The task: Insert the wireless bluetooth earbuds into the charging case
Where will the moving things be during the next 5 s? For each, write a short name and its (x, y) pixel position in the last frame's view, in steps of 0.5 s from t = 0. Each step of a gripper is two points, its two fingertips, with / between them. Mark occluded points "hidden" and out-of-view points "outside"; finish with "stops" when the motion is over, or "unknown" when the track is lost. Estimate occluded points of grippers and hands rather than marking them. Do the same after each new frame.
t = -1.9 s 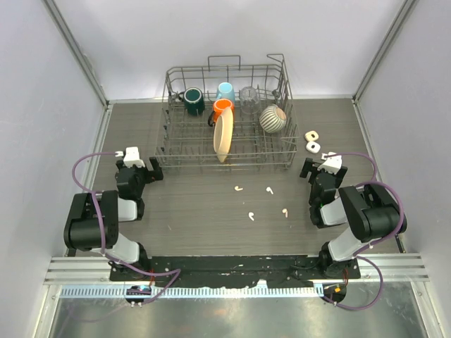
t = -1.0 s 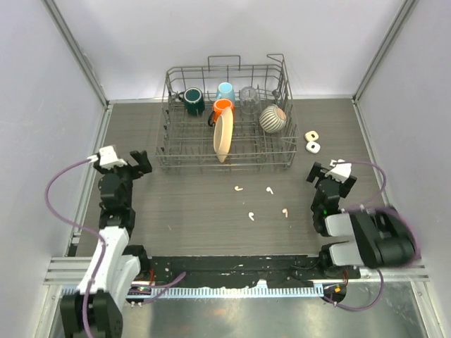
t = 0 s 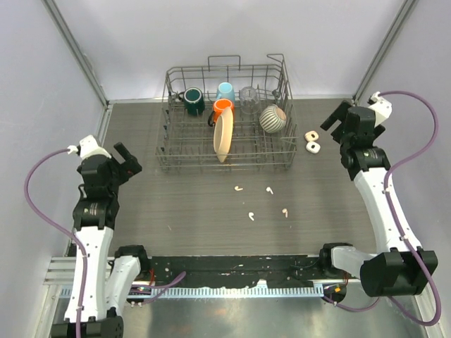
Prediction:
robot's left gripper: (110, 172)/(134, 158) (104, 184)/(128, 169) (108, 184)/(131, 169) stops
robot's right gripper: (331, 121)/(354, 137) (325, 126)/(345, 142) (311, 143)/(329, 155) (310, 136)/(327, 147) (305, 139)/(322, 150) (301, 142)/(316, 152) (296, 142)/(312, 151) (306, 144)/(323, 151) (301, 145)/(318, 150) (303, 148)/(319, 153) (303, 148)/(318, 152)

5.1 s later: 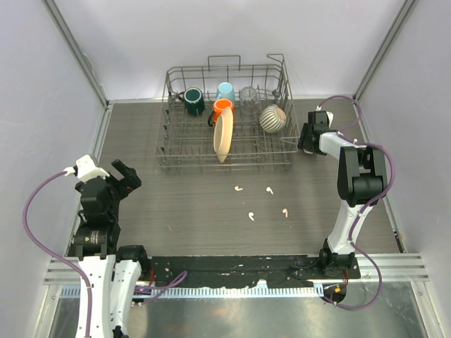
white earbud charging case: (309, 148) (309, 148) hidden (309, 148) (309, 148) hidden (331, 122) (275, 152) (235, 185) (224, 191) (223, 192)
robot's left gripper: (109, 184)/(133, 169) (110, 184)/(133, 169) (110, 184)/(133, 169) (110, 184)/(133, 169) (110, 184)/(133, 169) (112, 183)/(135, 169) (122, 178)/(145, 168) (148, 174)/(167, 170) (168, 169)/(180, 169) (192, 184)/(204, 185) (208, 189)/(219, 191)
robot's right gripper: (303, 148)/(318, 152) (305, 150)/(316, 153) (305, 150)/(316, 153) (305, 149)/(320, 152) (306, 149)/(317, 151) (312, 154)/(323, 157) (331, 130)/(344, 135) (263, 158)/(273, 151) (235, 196)/(244, 184) (224, 199)/(233, 186) (222, 199)/(230, 186)

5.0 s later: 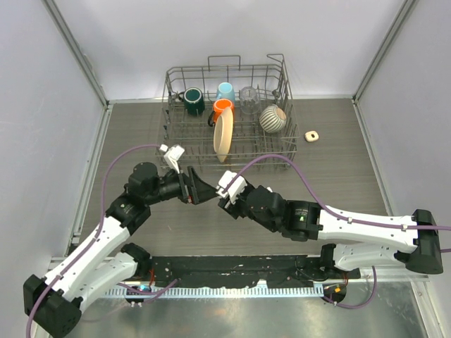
white earbud charging case: (223, 192) (223, 192) (220, 189) (209, 183) (202, 184) stops
robot's left gripper: (208, 189)/(220, 192) (218, 190)/(224, 192) (223, 191)/(224, 192) (203, 181)/(205, 182) (200, 184)/(203, 186) (201, 182)/(203, 185) (201, 182)/(203, 185) (201, 183)/(204, 186) (203, 184)/(205, 187) (201, 182)/(208, 191) (204, 182)/(209, 190)
robot's right gripper: (222, 199)/(230, 186) (221, 200)/(230, 187) (222, 200)/(230, 188) (229, 191)/(247, 177) (225, 178)/(236, 182) (213, 181)/(216, 193) (205, 179)/(206, 191) (203, 180)/(203, 189) stops

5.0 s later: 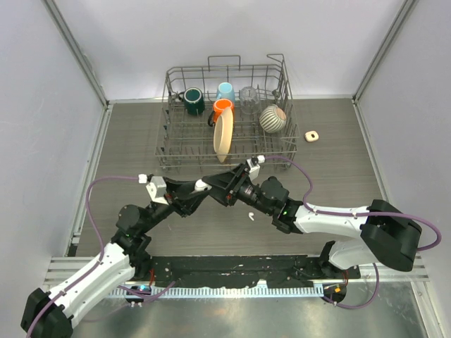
white earbud charging case: (203, 186) (202, 186) (201, 186) (201, 186) (199, 190) (198, 195) (200, 197) (200, 199) stops
robot's left gripper: (203, 182)/(209, 191) (205, 183)/(209, 190) (205, 182)/(208, 188) (206, 183)/(209, 188) (207, 185)/(210, 190) (200, 191)/(203, 198) (203, 192)/(206, 199) (204, 196)/(206, 203) (205, 196)/(207, 204) (208, 203)/(210, 210) (206, 200)/(209, 208)
robot's right gripper: (202, 180)/(203, 188) (201, 181)/(202, 189) (201, 181)/(201, 189) (201, 181)/(201, 189) (201, 179)/(201, 190) (212, 183)/(222, 179) (205, 210)/(219, 199) (206, 206)/(220, 195) (205, 206)/(219, 195) (205, 195)/(219, 187) (209, 192)/(222, 184)

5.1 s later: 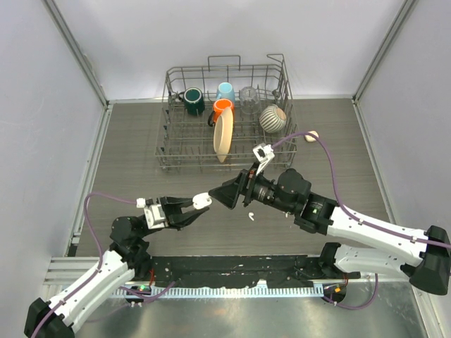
robot's right gripper: (210, 192)/(222, 185) (202, 206)/(211, 202) (198, 202)/(202, 201) stops

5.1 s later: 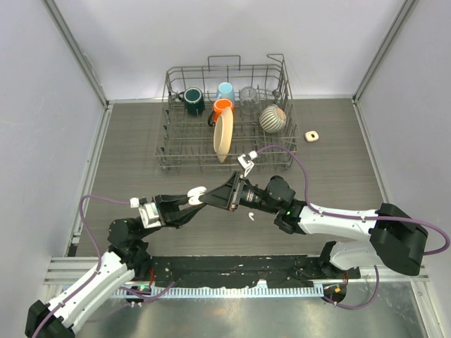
robot's right gripper: (200, 199)/(200, 200) (210, 197)/(214, 197) (252, 191)/(268, 193) (260, 199)/(278, 201) (266, 191)/(284, 192) (263, 189)/(278, 189) (264, 189)/(275, 189) (267, 188)/(272, 188) (270, 193)/(274, 193) (261, 200)/(272, 204) (260, 199)/(276, 198)

